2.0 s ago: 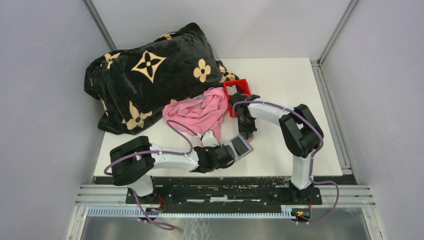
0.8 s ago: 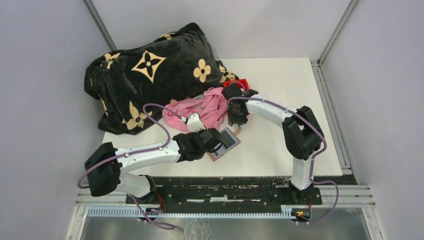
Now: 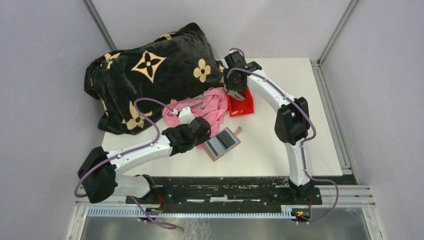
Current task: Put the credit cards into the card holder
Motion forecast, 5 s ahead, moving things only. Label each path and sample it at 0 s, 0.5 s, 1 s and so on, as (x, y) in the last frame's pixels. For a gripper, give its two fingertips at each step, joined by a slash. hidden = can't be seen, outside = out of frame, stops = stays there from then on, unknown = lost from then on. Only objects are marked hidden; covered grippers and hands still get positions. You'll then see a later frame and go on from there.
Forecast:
black credit card: (240, 93) (240, 93) (240, 93) (239, 92) (237, 91) (237, 91) (239, 90) (242, 94) (242, 112) (240, 142) (234, 149)
robot's left gripper: (196, 138)/(207, 133) (195, 138)/(206, 133) (194, 138)/(205, 133) (194, 137)/(205, 132) (196, 137)/(206, 133) (196, 137)/(207, 133) (197, 137)/(208, 133) (198, 136)/(208, 131) (210, 124)/(220, 123) (224, 129)/(232, 132) (227, 138)/(233, 141)
robot's right gripper: (228, 91)/(238, 90) (230, 88)/(240, 88) (232, 87)/(241, 89) (231, 85)/(237, 87) (231, 85)/(233, 86) (233, 85)/(235, 85) (238, 86)/(238, 86) (246, 79)/(246, 79) (247, 104)/(247, 104) (246, 136)/(246, 136) (241, 141)/(241, 141)

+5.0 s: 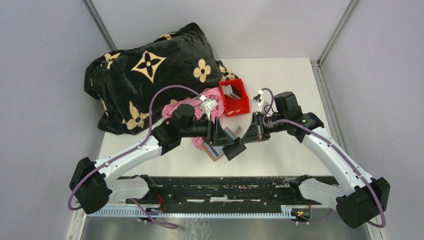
black credit card: (234, 149) (230, 147) (228, 147) (225, 138) (221, 125) (220, 120) (222, 118) (223, 116) (223, 116) (223, 117) (233, 125)
robot's left gripper: (227, 138)/(233, 142) (230, 142)/(232, 144) (228, 142)/(228, 142) (225, 134)/(225, 134) (218, 121)/(218, 121) (217, 118)/(217, 118) (219, 114)/(219, 114) (221, 113)/(221, 113) (219, 114)/(219, 114) (209, 124)/(212, 119) (207, 144)/(208, 143)
robot's right gripper: (241, 141)/(241, 141) (235, 139)/(235, 139) (233, 135)/(233, 135) (239, 124)/(243, 125) (253, 94)/(272, 95) (248, 96)/(255, 97) (231, 109)/(238, 110) (226, 114)/(230, 115) (223, 114)/(223, 114) (225, 113)/(225, 113) (235, 119)/(235, 119)

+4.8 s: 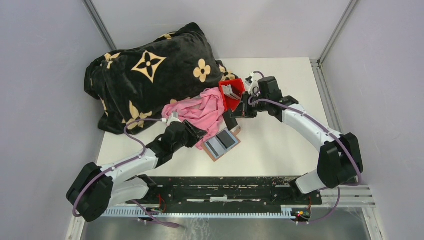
black credit card: (230, 120) (237, 131) (238, 133) (237, 133) (236, 133) (235, 133) (237, 134) (240, 133) (241, 130) (240, 132) (239, 134)
robot's left gripper: (203, 135)/(206, 132) (208, 149)/(208, 149) (206, 152)/(206, 152) (206, 153)/(206, 153) (207, 152)/(207, 152) (208, 152)/(208, 152) (209, 151)/(209, 151) stops
robot's right gripper: (231, 116)/(231, 116) (238, 128)/(238, 128) (238, 129)/(238, 129) (236, 129)/(236, 129) (235, 129)/(235, 129) (234, 130)/(234, 130) (233, 134)/(233, 134) (241, 128)/(241, 128) (241, 127)/(241, 127) (240, 130)/(240, 130) (238, 130)/(238, 130)

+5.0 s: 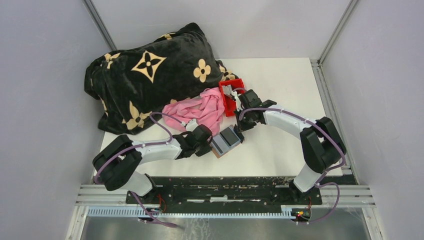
black credit card: (239, 134) (237, 135) (234, 135) (226, 140) (222, 142) (223, 139) (225, 133) (226, 134) (226, 136) stops
robot's left gripper: (210, 149)/(210, 149) (210, 148)/(210, 148) (210, 148)/(210, 148) (210, 148)/(210, 148) (202, 151)/(202, 151) (207, 145)/(207, 145) (213, 143)/(213, 143) (212, 145)/(212, 145) (211, 146)/(211, 146) stops
robot's right gripper: (238, 131)/(238, 131) (238, 132)/(238, 132) (232, 132)/(232, 132) (223, 137)/(223, 137) (221, 139)/(221, 139) (222, 137)/(222, 137) (225, 129)/(225, 129) (227, 129)/(227, 129) (228, 133)/(228, 133) stops

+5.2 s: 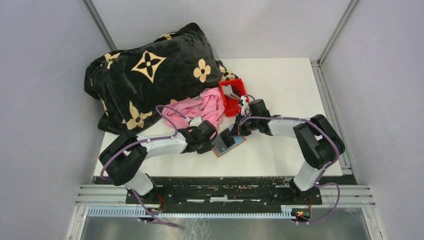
brown card holder: (227, 141) (229, 142) (231, 142) (234, 143) (238, 145) (240, 145) (240, 145) (240, 145) (241, 145) stops
black credit card: (227, 139) (228, 140) (229, 140) (228, 142) (230, 145) (232, 146) (234, 145) stops
robot's left gripper: (210, 149)/(210, 149) (210, 149)/(210, 149) (212, 147)/(212, 147) (214, 145)/(214, 145) (217, 143)/(217, 143) (220, 144)/(220, 144) (221, 146)/(221, 146) (220, 148)/(220, 148) (224, 151)/(224, 151) stops
robot's right gripper: (229, 135)/(229, 135) (230, 137)/(230, 137) (230, 138)/(230, 138) (227, 140)/(230, 141) (229, 143)/(236, 142) (232, 145)/(239, 144) (232, 139)/(239, 139) (240, 140)/(240, 140) (243, 144)/(243, 144) stops

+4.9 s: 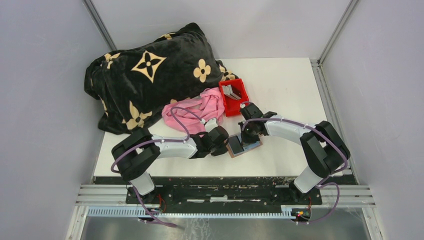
robot's left gripper: (226, 150)/(226, 150) (226, 150)/(226, 150) (208, 152)/(216, 150) (203, 125)/(214, 121) (205, 116)/(217, 112) (210, 111)/(220, 107) (213, 108)/(222, 104) (213, 108)/(222, 105) (213, 108)/(222, 104) (213, 108)/(222, 104) (210, 105)/(220, 102)
robot's right gripper: (242, 145)/(242, 145) (241, 141)/(243, 141) (231, 115)/(239, 114) (225, 94)/(235, 93) (226, 88)/(236, 87) (227, 89)/(237, 89) (228, 89)/(233, 89) (230, 88)/(231, 88) (232, 88)/(233, 88) (240, 84)/(240, 84) (244, 83)/(244, 83)

